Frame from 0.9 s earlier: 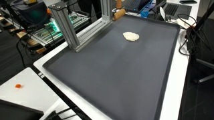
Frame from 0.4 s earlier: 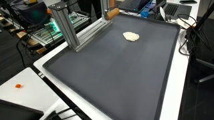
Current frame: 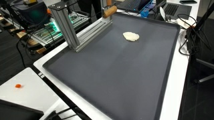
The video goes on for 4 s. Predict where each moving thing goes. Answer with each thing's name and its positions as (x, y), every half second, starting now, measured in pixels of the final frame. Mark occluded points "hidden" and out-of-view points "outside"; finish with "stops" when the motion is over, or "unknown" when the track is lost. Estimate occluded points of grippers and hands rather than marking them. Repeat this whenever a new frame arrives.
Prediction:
wooden dough roller: (109, 10) (106, 8) (102, 6) (100, 6) (98, 7) stops

